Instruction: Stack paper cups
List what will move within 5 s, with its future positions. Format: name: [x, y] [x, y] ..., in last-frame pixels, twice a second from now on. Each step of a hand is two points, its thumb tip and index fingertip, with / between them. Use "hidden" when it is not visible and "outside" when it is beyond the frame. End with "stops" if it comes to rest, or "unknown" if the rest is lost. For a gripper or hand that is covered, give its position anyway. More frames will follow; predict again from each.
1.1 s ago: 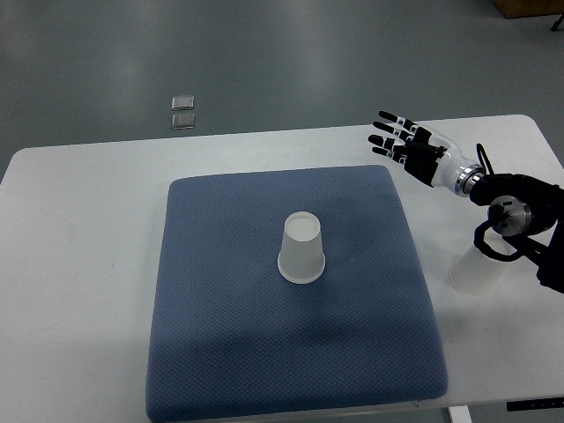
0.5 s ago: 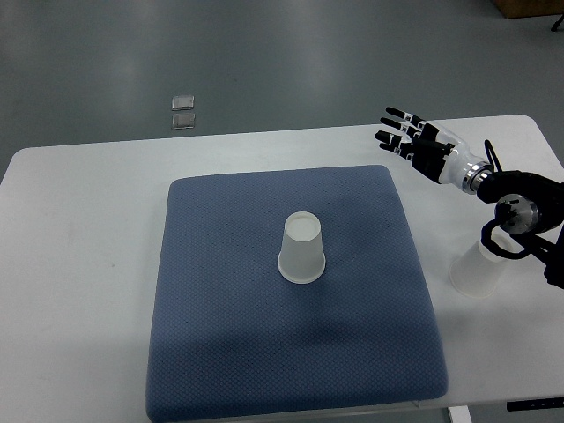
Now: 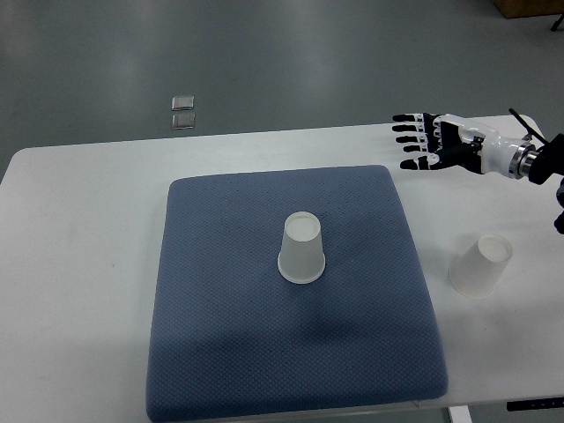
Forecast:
white paper cup: [480, 266] [480, 266] [480, 266] [480, 266] [481, 252] [482, 239] [474, 223] [432, 198] [375, 185] [317, 196] [297, 210]
black and white robot hand: [401, 165]/[393, 118] [496, 229]/[453, 175] [525, 276]/[469, 228] [509, 278]/[458, 233] [506, 261]/[462, 222] [503, 243]/[466, 212] [493, 224]/[461, 198] [455, 197]/[419, 171] [402, 182]/[362, 157] [343, 193]/[301, 169] [318, 207]/[279, 186]

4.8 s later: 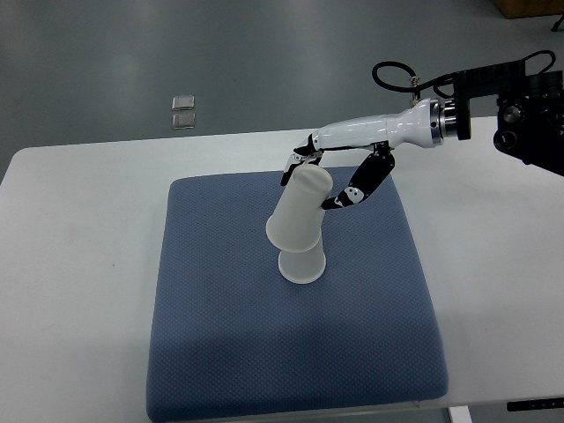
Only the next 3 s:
white paper cup: [299, 209] [294, 211] [299, 200] [302, 210] [307, 224] [304, 235] [301, 245]
black and white robot hand: [322, 206]/[282, 184] [313, 208]/[275, 188] [319, 197]/[281, 177] [323, 208]/[283, 187] [335, 212]/[292, 186] [347, 178]/[324, 146] [358, 145]/[357, 108]

